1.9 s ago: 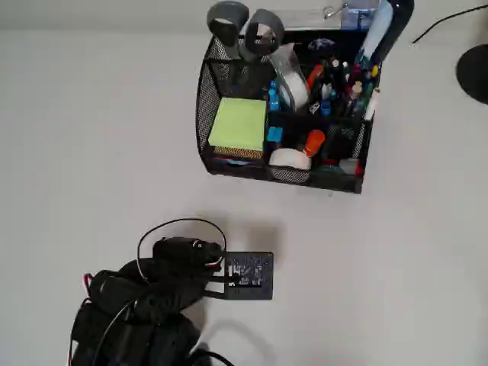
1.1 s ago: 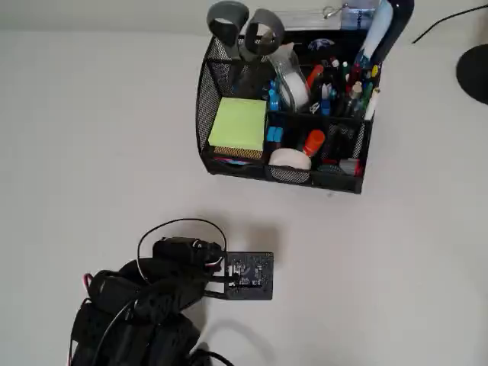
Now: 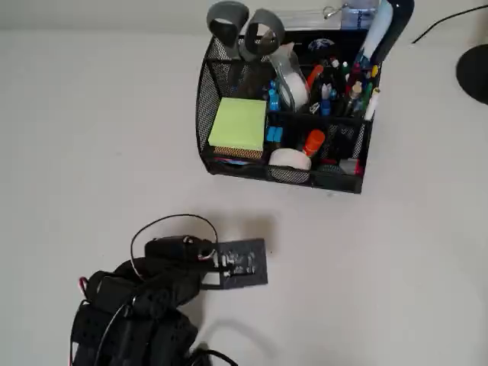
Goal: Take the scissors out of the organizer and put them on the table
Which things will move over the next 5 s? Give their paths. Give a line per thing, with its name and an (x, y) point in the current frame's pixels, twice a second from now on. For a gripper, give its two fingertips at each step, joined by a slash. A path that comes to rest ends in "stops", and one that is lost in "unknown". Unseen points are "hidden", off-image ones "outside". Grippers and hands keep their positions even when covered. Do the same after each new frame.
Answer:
gray-handled scissors: (244, 43) (244, 43) (244, 43) (244, 43) (244, 43) (244, 42) hidden hidden hidden (217, 193) (233, 201)
black robot gripper: (194, 248)/(194, 242) (204, 142)/(204, 134) (252, 11)/(253, 3) (251, 21)/(251, 0) (253, 21)/(261, 0) (255, 18)/(267, 1) outside outside outside (237, 192)/(242, 184) (254, 212)/(265, 199)

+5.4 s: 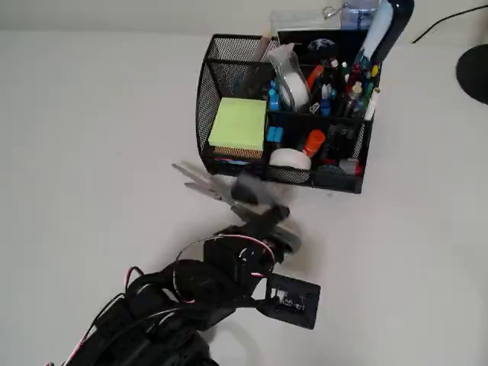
black robot gripper: (268, 228)/(284, 210) (275, 247)/(287, 241) (256, 248)/(263, 241) (197, 251)/(197, 245) stops

